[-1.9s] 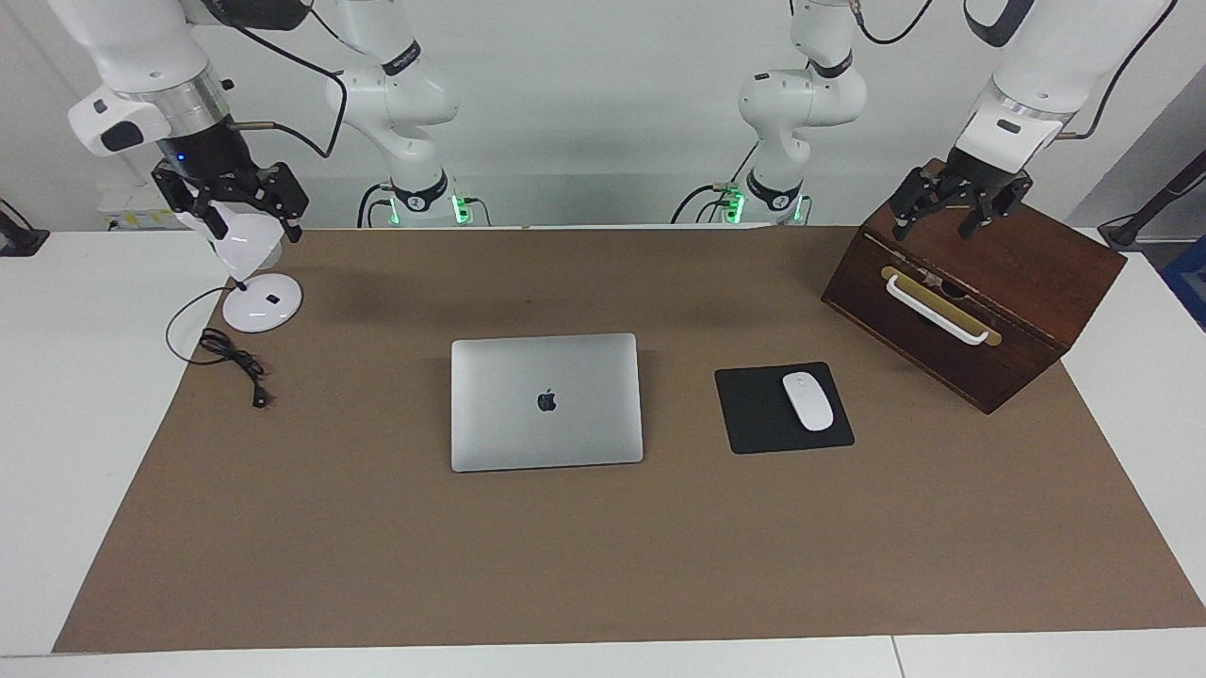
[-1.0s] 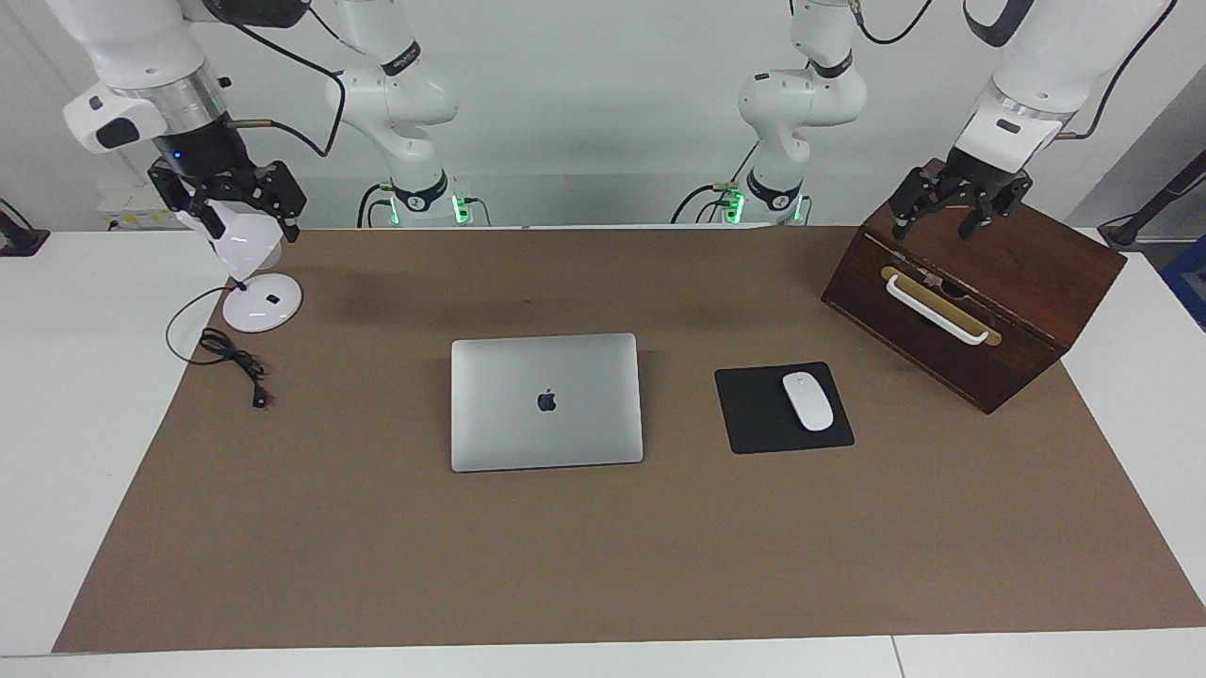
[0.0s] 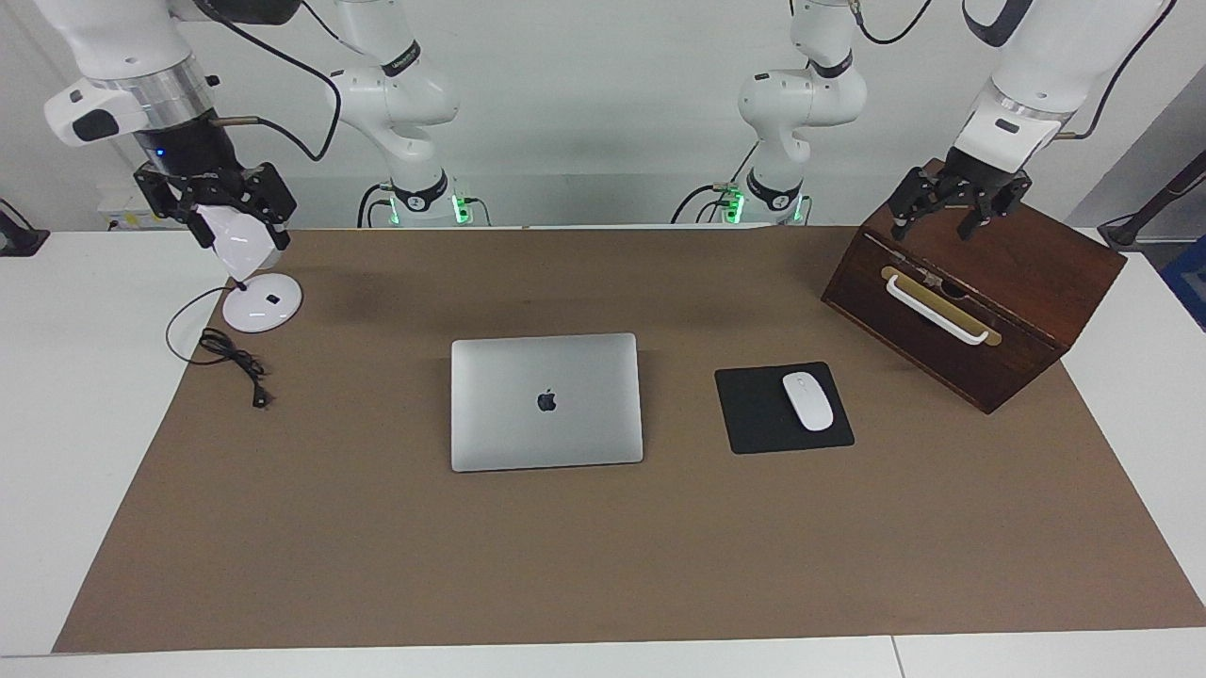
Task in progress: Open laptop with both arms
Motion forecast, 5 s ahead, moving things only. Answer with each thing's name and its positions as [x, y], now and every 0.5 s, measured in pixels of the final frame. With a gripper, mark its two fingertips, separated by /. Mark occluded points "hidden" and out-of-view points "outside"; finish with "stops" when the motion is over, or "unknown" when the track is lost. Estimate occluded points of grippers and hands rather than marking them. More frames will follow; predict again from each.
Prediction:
robot's left gripper: [902, 235]/[962, 233] [902, 235]/[963, 233] [918, 241]/[938, 240] [927, 241]/[927, 241] [888, 271]/[889, 271] [832, 283]/[833, 283] [780, 286]/[780, 286] [743, 307]/[744, 307] [704, 343]/[704, 344] [677, 345]/[677, 346] [655, 346]/[655, 346]
robot's right gripper: [211, 242]/[280, 244] [212, 244]/[281, 246] [216, 247]/[283, 250] [254, 282]/[309, 279] [286, 314]/[321, 302] [369, 304]/[391, 277] [436, 270]/[443, 237] [500, 247]/[499, 222] [517, 251]/[517, 239] [518, 269]/[523, 264] [517, 286]/[523, 288]

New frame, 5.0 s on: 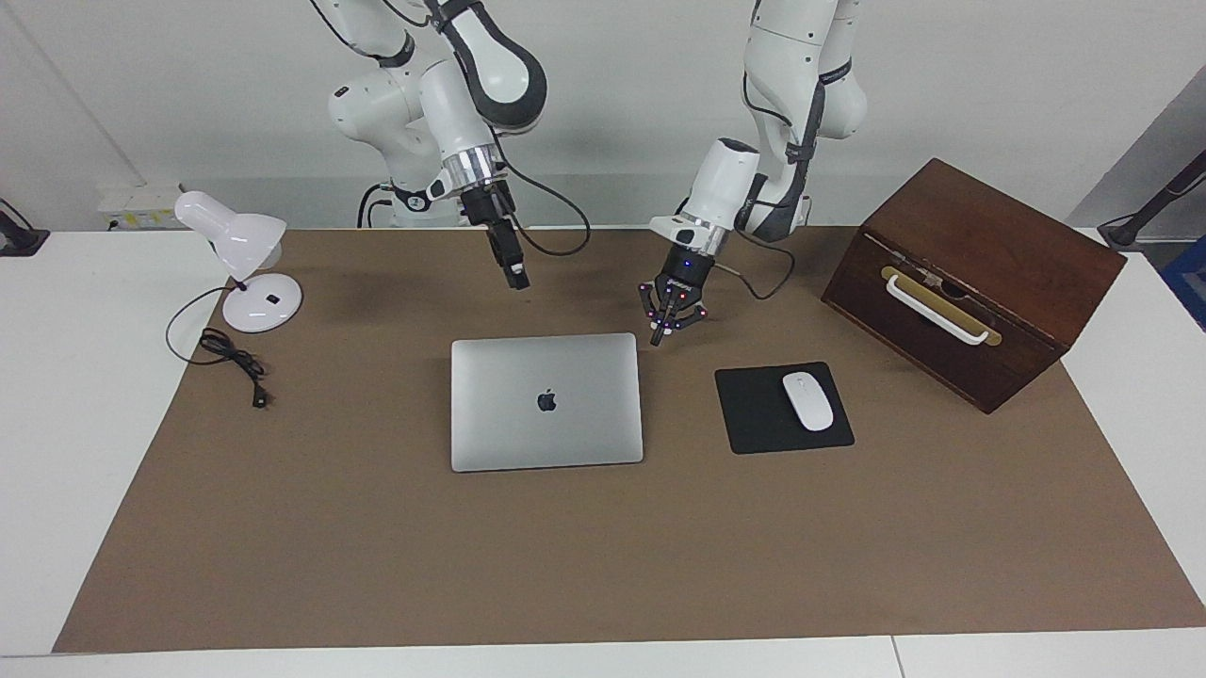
robot's left gripper: [655, 346]/[655, 346] [639, 349]/[639, 349] [627, 356]/[628, 356] [624, 364]/[624, 364] stops
robot's right gripper: [517, 286]/[523, 288] [516, 300]/[523, 305] [515, 318]/[521, 326] [518, 333]/[524, 343] [519, 335]/[525, 346] [515, 348]/[520, 358] [522, 353]/[527, 363] [526, 366]/[530, 373] [513, 380]/[513, 383] [471, 396]/[464, 393] [469, 403]/[460, 401]

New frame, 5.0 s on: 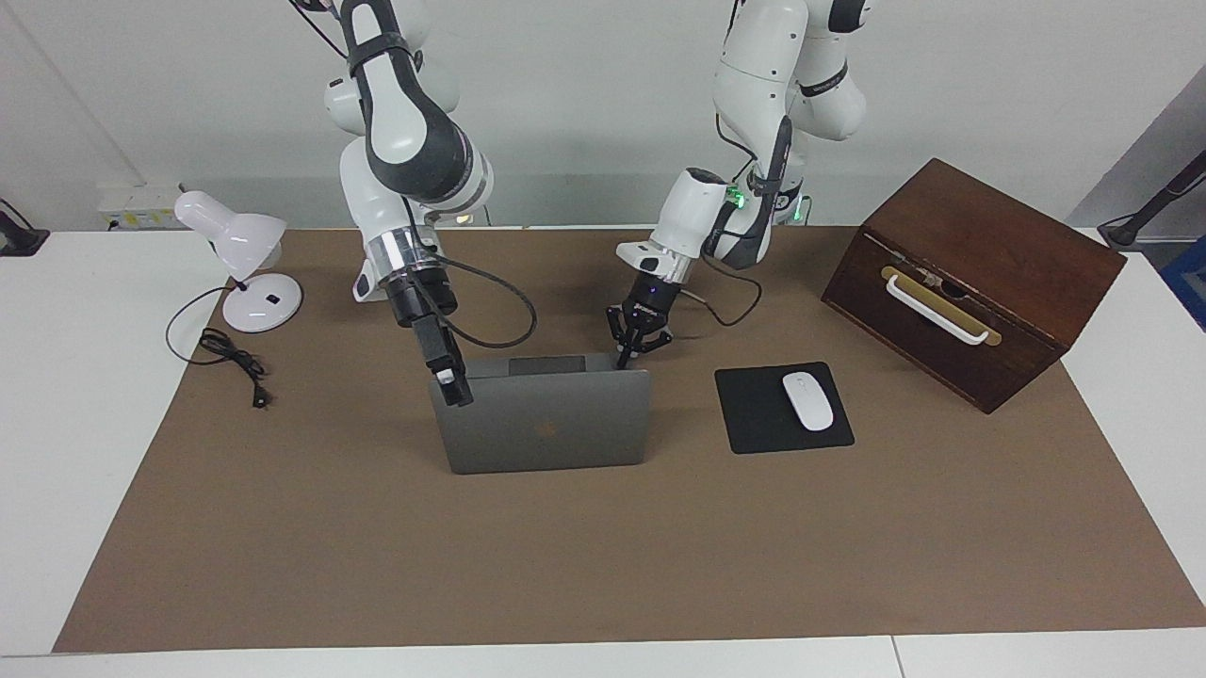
robot's left gripper: [620, 368]/[621, 368] [620, 368]/[621, 368] [620, 368]/[621, 368] [620, 368]/[621, 368] [618, 368]/[618, 369] [618, 370]/[618, 370] [624, 367]/[624, 367] [643, 357]/[643, 357] [674, 344]/[674, 344] [720, 313]/[720, 314] [774, 280]/[774, 280]
robot's right gripper: [469, 403]/[460, 401] [459, 410]/[447, 403] [362, 452]/[353, 436] [258, 467]/[266, 456] [164, 415]/[190, 404] [141, 320]/[196, 319] [174, 213]/[236, 213] [254, 196]/[314, 198] [291, 204]/[357, 203] [272, 200]/[342, 200] [268, 204]/[339, 204]

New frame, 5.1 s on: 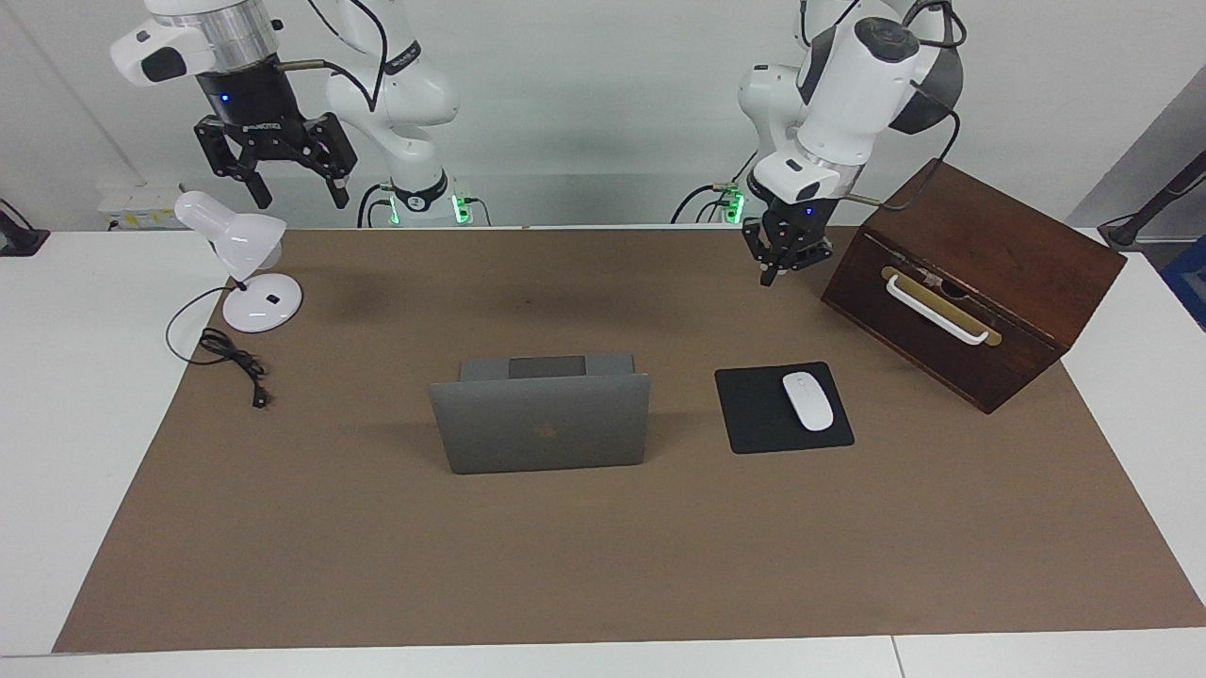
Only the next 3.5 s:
robot's left gripper: [789, 275]/[796, 277] [828, 258]/[881, 265] [903, 248]/[961, 250] [917, 244]/[972, 239] [940, 225]/[1000, 220] [942, 223]/[1003, 220] [934, 227]/[994, 224] [942, 236]/[1003, 232]
robot's right gripper: [270, 206]/[341, 206] [258, 216]/[328, 218] [240, 223]/[307, 229] [239, 224]/[305, 231] [244, 228]/[309, 235] [246, 231]/[311, 237] [239, 230]/[305, 238] [236, 227]/[301, 236]

